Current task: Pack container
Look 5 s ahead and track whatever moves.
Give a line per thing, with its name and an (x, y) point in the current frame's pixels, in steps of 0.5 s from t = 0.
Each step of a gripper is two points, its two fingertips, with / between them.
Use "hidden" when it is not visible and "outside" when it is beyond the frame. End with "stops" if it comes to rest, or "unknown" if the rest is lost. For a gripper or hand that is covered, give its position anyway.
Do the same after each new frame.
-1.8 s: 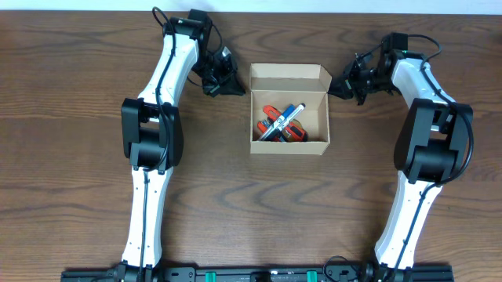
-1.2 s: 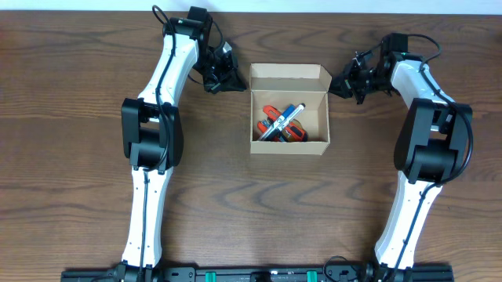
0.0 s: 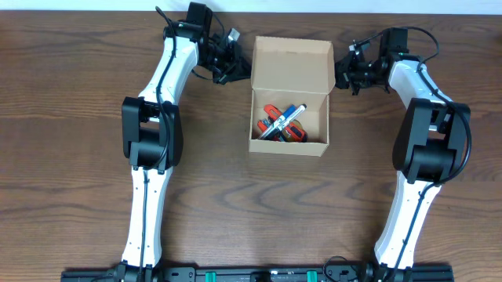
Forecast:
cardboard box with hinged lid: (291, 96) (293, 92) (292, 102) (291, 112) (290, 122) stops
robot's left gripper: (256, 74)/(256, 73) (258, 63)/(259, 63) (263, 58)/(264, 58) (264, 57)/(264, 56) (269, 72)/(270, 72) (244, 77)/(245, 77) (234, 88)/(235, 88) (221, 74)/(222, 74) (213, 70)/(214, 71) stops
robot's right gripper: (320, 74)/(320, 74) (318, 68)/(318, 68) (315, 67)/(315, 67) (315, 66)/(315, 66) (316, 61)/(316, 61) (321, 75)/(321, 75) (317, 116)/(317, 116) (297, 122)/(297, 122) (299, 140)/(299, 140) stops

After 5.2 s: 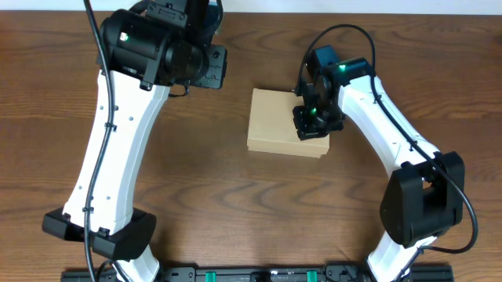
robot's left gripper: (209, 69)/(210, 69) (204, 69)/(205, 69) (171, 79)/(173, 80) (154, 92)/(155, 92) (127, 194)/(128, 194) (123, 213)/(161, 206) (119, 214)/(165, 205) stops
robot's right gripper: (302, 138)/(302, 138) (340, 94)/(340, 94) (403, 97)/(403, 97) (405, 178)/(405, 178) (407, 181)/(407, 181) (384, 176)/(437, 183) (384, 176)/(437, 183) (384, 176)/(437, 183) (398, 103)/(456, 109) (370, 122)/(425, 108) (357, 152)/(407, 139)

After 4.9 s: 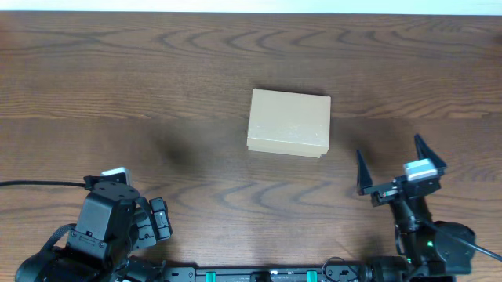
robot's left gripper: (119, 214)/(165, 205) (119, 214)/(165, 205) (119, 214)/(165, 205) (119, 214)/(165, 205) (119, 214)/(165, 205) (119, 214)/(165, 205) (119, 214)/(165, 205) (119, 214)/(165, 205) (118, 218)/(164, 208) (112, 167)/(157, 157) (47, 140)/(114, 140)
robot's right gripper: (359, 150)/(410, 135) (359, 150)/(411, 138) (367, 147)/(424, 138) (365, 151)/(420, 143) (361, 151)/(409, 145) (358, 158)/(402, 156) stops

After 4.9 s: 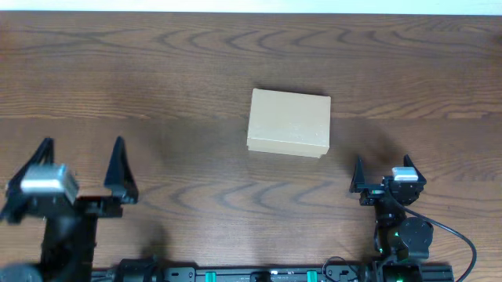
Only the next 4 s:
robot's left gripper: (58, 133)/(122, 133) (69, 142)/(130, 142) (87, 148)/(141, 147) (97, 147)/(147, 146) (111, 156)/(154, 154) (114, 161)/(156, 157) stops

